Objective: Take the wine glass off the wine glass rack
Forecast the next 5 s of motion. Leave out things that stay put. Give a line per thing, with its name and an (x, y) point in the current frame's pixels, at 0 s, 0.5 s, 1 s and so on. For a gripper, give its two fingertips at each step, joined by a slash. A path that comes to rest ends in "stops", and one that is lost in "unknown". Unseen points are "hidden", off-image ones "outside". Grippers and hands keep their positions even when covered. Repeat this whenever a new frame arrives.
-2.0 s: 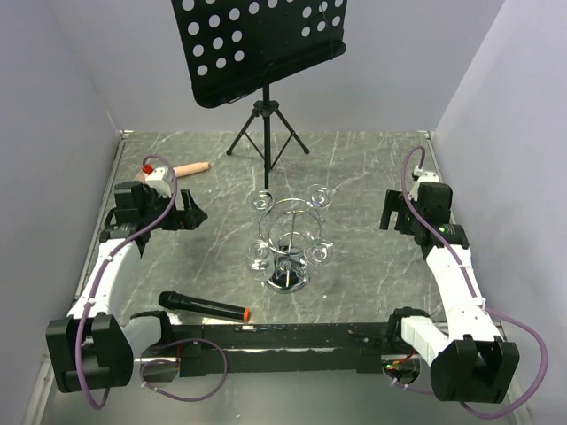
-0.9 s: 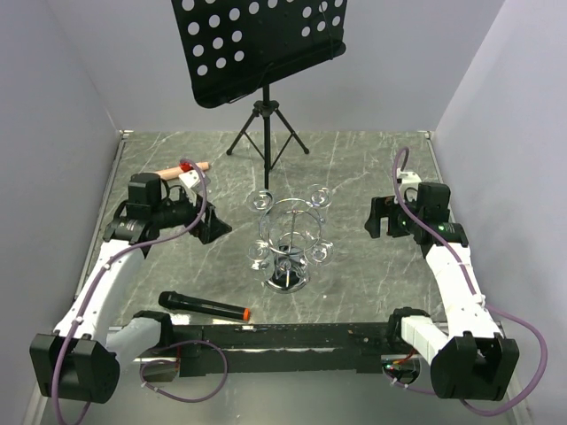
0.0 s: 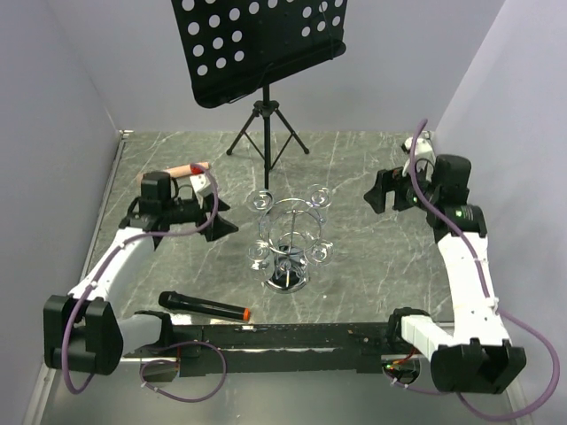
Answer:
clear wine glass: (261, 217) (261, 217) (261, 217) (261, 217) (261, 217) (261, 217) (261, 217) (261, 214) (260, 211) (260, 203) (247, 199)
robot's left gripper: (230, 208)/(238, 228) (238, 197)/(245, 214) (248, 206)/(252, 222) (257, 207)/(260, 223) (261, 206)/(265, 219) (270, 209)/(273, 218) (270, 208)/(273, 215) (266, 211)/(268, 216) (262, 211)/(264, 214) (258, 198)/(260, 201) (245, 192)/(247, 194)
robot's right gripper: (366, 195)/(393, 187) (374, 208)/(402, 198) (373, 210)/(401, 200) (376, 213)/(406, 202) (384, 224)/(414, 214) (390, 226)/(421, 219) (390, 226)/(421, 219) (390, 226)/(420, 220) (388, 223)/(418, 216) (384, 227)/(412, 221) (382, 218)/(411, 213)

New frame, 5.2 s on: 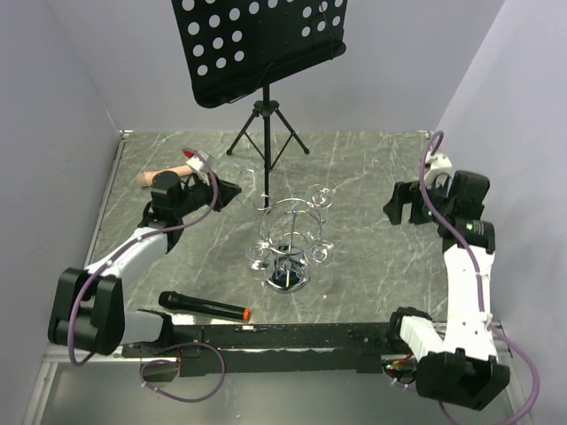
clear wine glass: (243, 197) (216, 195) (194, 197) (190, 204) (190, 210) hidden hidden hidden hidden hidden hidden
robot's left gripper: (239, 187)/(241, 189) (218, 181)/(221, 182) (190, 176)/(192, 174) (190, 196)/(191, 192) (195, 203)/(194, 200) (196, 209)/(196, 205) (196, 210)/(196, 207) (196, 211)/(196, 207) (196, 214)/(196, 210) stops
robot's right gripper: (385, 207)/(414, 202) (367, 148)/(398, 130) (291, 155)/(309, 118) (240, 214)/(236, 174) (218, 231)/(207, 196) (205, 229)/(195, 195) (196, 236)/(186, 203) (193, 237)/(183, 206) stops

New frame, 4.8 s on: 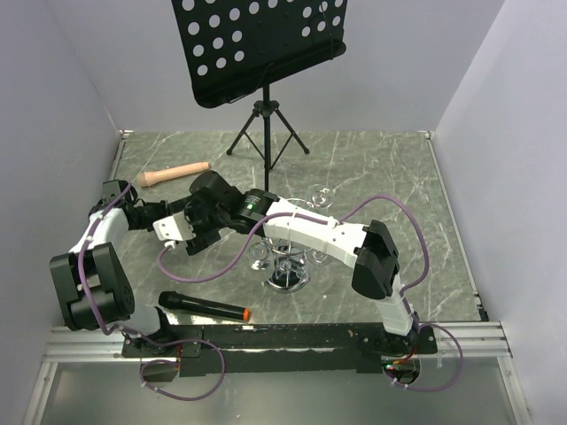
clear wine glass: hidden hidden hidden hidden (237, 182) (256, 183) (291, 178) (326, 173) (358, 168) (390, 164) (392, 163)
robot's left gripper: (195, 216)/(195, 212) (195, 216)/(195, 212) (195, 227)/(194, 200) (192, 232)/(190, 204) (186, 232)/(184, 205) (181, 234)/(179, 211) (175, 237)/(174, 216) (171, 232)/(171, 210) (164, 233)/(168, 205) (161, 233)/(166, 205) (157, 235)/(164, 207)
robot's right gripper: (193, 237)/(182, 211) (195, 234)/(184, 207) (200, 227)/(191, 201) (206, 202)/(202, 175) (230, 195)/(232, 170) (246, 187)/(252, 162) (280, 178)/(291, 156) (329, 167)/(345, 149) (368, 152)/(387, 140) (389, 152)/(409, 143) (385, 153)/(405, 145)

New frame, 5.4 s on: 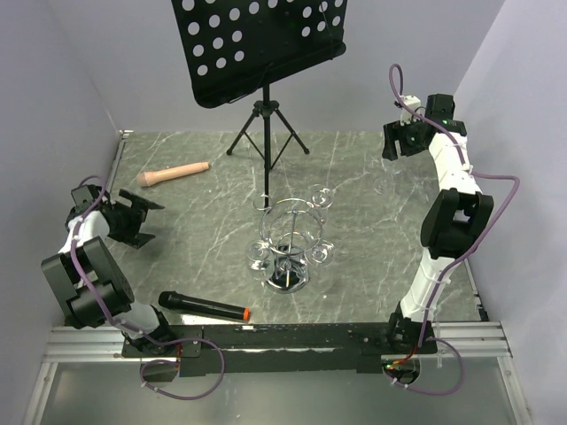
robot's left gripper: (154, 235)/(162, 208) (153, 235)/(161, 208) (156, 229)/(164, 203) (169, 203)/(185, 201) (206, 228)/(216, 256) (232, 238)/(234, 270) (250, 243)/(252, 275) (257, 247)/(260, 280) (262, 248)/(267, 280) (263, 248)/(269, 277) (262, 250)/(267, 274)
robot's right gripper: (384, 155)/(404, 148) (384, 155)/(405, 149) (384, 148)/(410, 142) (389, 146)/(418, 141) (382, 158)/(409, 154) (376, 165)/(403, 158) (375, 169)/(402, 163) (375, 180)/(402, 173) (374, 181)/(401, 174) (372, 185)/(399, 178) (371, 186)/(397, 178)

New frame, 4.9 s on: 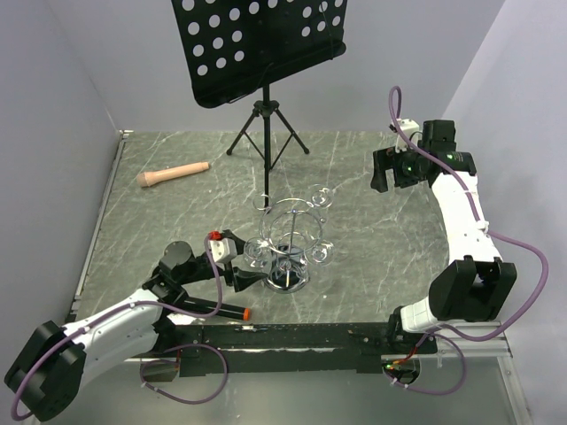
clear wine glass: (258, 258) (257, 258) (255, 259) (252, 260) (242, 255) (231, 250) (220, 244) (209, 205) (205, 180) (205, 172) (203, 174)
robot's left gripper: (261, 250)/(267, 273) (262, 250)/(267, 274) (259, 250)/(265, 274) (256, 250)/(263, 275) (253, 251)/(260, 276) (238, 237)/(250, 260) (218, 237)/(233, 259) (209, 210)/(229, 222) (209, 190)/(228, 191) (214, 177)/(222, 166) (213, 175)/(212, 156)
robot's right gripper: (372, 185)/(398, 178) (367, 189)/(393, 179) (358, 188)/(383, 176) (355, 190)/(379, 176) (354, 189)/(378, 174) (351, 177)/(375, 163) (349, 165)/(373, 150) (357, 160)/(384, 139) (332, 157)/(354, 131) (273, 158)/(289, 130) (236, 172)/(249, 144)

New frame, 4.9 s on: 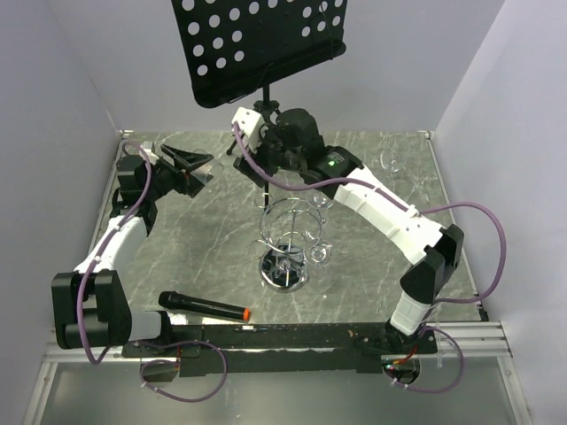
clear wine glass: (204, 173) (202, 178) (202, 178) (202, 178) (204, 178) (210, 177) (220, 175) (231, 169) (266, 157) (316, 149) (349, 157)
robot's left gripper: (212, 175)/(212, 157) (215, 186)/(212, 165) (214, 185)/(211, 163) (213, 185)/(210, 163) (213, 184)/(209, 162) (208, 195)/(203, 165) (204, 194)/(197, 164) (200, 199)/(194, 169) (192, 207)/(186, 178) (189, 212)/(183, 183) (188, 212)/(182, 183)
robot's right gripper: (240, 170)/(254, 142) (219, 175)/(229, 151) (215, 179)/(223, 159) (212, 175)/(219, 158) (212, 173)/(214, 167) (217, 165)/(217, 165) (221, 165)/(221, 165) (232, 161)/(232, 161) (267, 141)/(267, 141) (316, 137)/(316, 137) (351, 149)/(351, 149)

